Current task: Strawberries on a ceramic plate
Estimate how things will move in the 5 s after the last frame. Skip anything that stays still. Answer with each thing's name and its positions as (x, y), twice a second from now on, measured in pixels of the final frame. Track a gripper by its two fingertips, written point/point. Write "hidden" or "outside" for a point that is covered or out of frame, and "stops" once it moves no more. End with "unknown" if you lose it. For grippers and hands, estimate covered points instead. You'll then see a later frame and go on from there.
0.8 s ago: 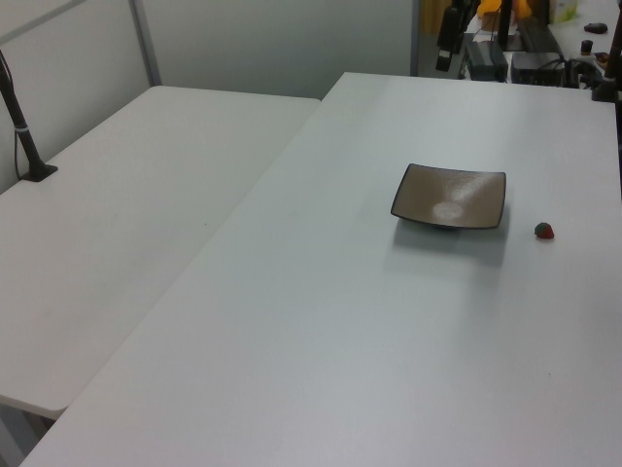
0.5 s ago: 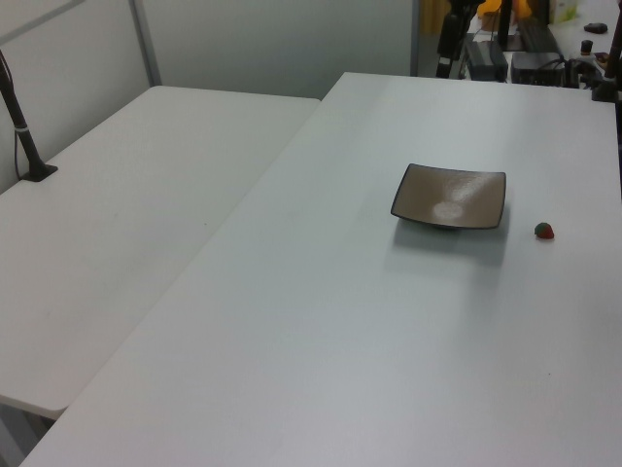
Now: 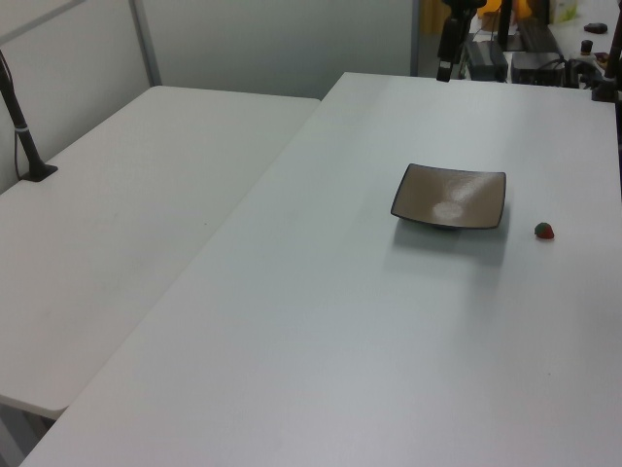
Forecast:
red strawberry: (544, 232) (544, 232) (544, 232) (544, 232) (544, 232) (544, 232) (544, 232) (544, 232) (544, 231) (543, 221) (542, 174)
gripper: (454, 64)/(444, 80) (457, 75)/(448, 92) (484, 97)/(501, 112) (515, 133)/(538, 146) (521, 177)/(544, 193) (524, 204)/(546, 224) (530, 212)/(554, 234) (537, 218)/(558, 236) (543, 225)/(552, 233) (543, 219)/(552, 226) (542, 170)/(550, 177)

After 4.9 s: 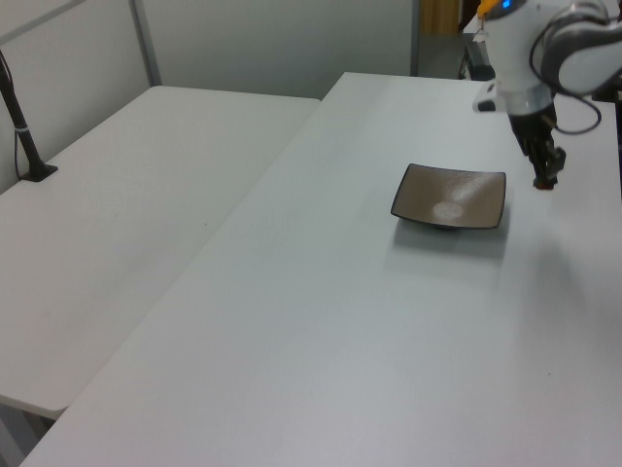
red strawberry: (543, 182) (536, 136) (510, 116) (475, 131) (455, 158) (438, 185) (438, 202) (440, 210) stops
gripper: (543, 179)/(551, 186) (537, 131)/(545, 137) (512, 111)/(519, 116) (477, 126)/(482, 131) (452, 153)/(456, 159) (441, 181)/(445, 186) (440, 194)/(445, 202) (431, 173)/(444, 191) (447, 98)/(447, 118) (471, 61)/(467, 78) (468, 59)/(461, 75)

